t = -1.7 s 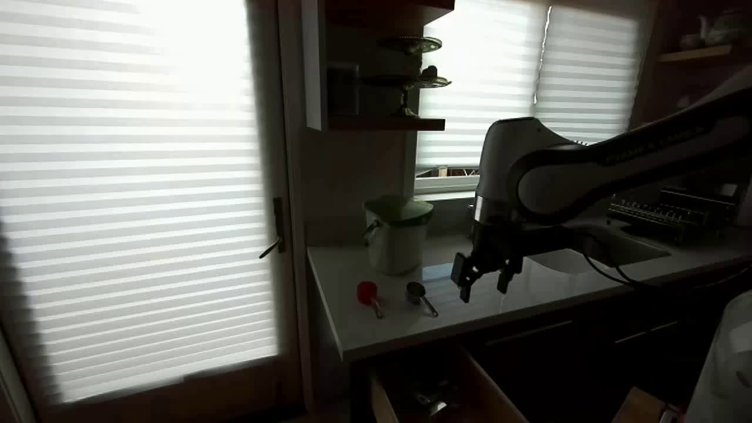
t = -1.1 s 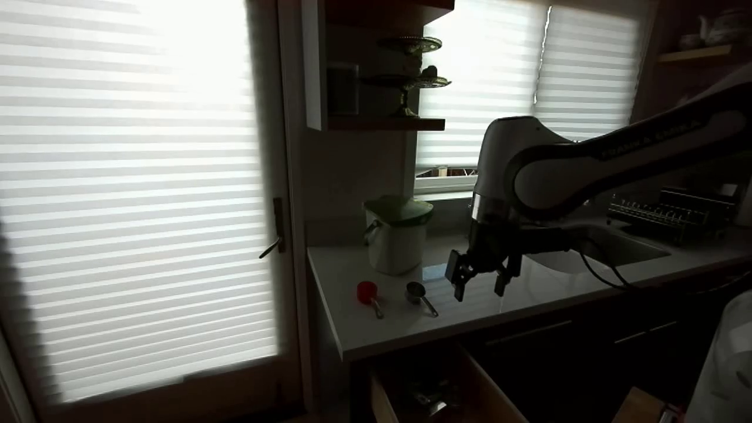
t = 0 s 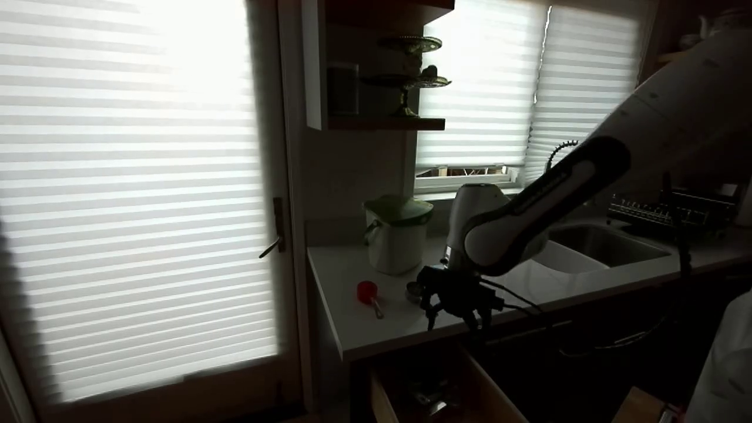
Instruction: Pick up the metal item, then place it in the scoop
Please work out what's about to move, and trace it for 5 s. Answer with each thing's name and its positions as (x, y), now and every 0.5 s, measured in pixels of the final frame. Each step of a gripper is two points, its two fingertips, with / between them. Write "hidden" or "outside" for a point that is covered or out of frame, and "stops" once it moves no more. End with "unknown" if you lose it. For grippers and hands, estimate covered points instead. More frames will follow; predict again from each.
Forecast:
small metal measuring spoon: (441, 405) (441, 405) (441, 405) (441, 405) (441, 405) (441, 405) (441, 405) (441, 405) (451, 405) (464, 409) (462, 387)
gripper: (469, 346)/(433, 330) (465, 366)/(435, 346) (463, 364)/(433, 343) (461, 379)/(431, 358) (459, 395)/(430, 372) (457, 406)/(429, 381) (452, 415)/(426, 391) (443, 415)/(433, 405) (449, 414)/(443, 408) (468, 420)/(460, 414) (461, 404)/(452, 401)

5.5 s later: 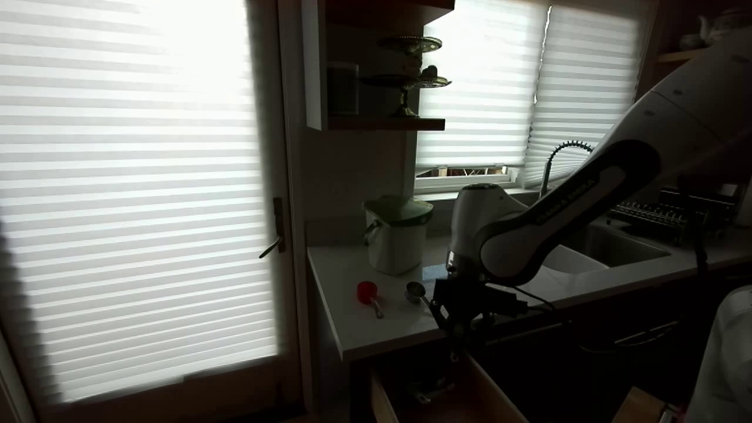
small metal measuring spoon: (455, 354) (453, 347) (450, 335) (442, 306) (434, 296) (428, 298) stops
gripper: (461, 349)/(452, 347) (461, 347)/(452, 345) (453, 328)/(444, 327) (443, 303)/(436, 303) (437, 294)/(431, 295) (431, 295)/(426, 297) (428, 299)/(423, 301) (427, 301)/(422, 303) (429, 300)/(423, 302) (434, 295)/(416, 304) (435, 292)/(414, 302)

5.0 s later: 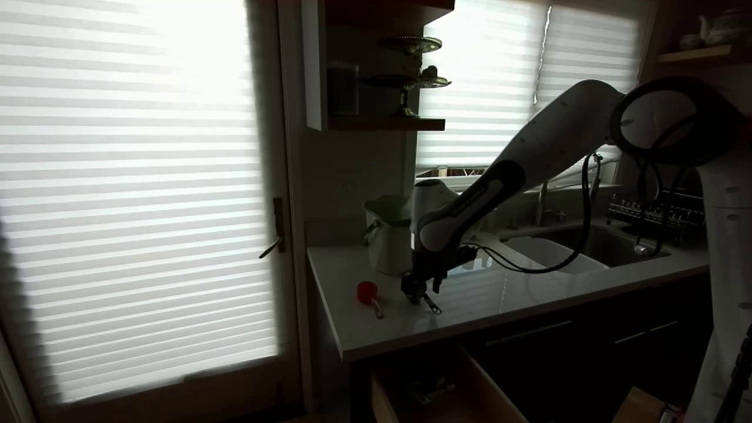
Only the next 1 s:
gripper: (435, 292)/(414, 302) (451, 282)/(424, 292) (477, 286)/(442, 290)

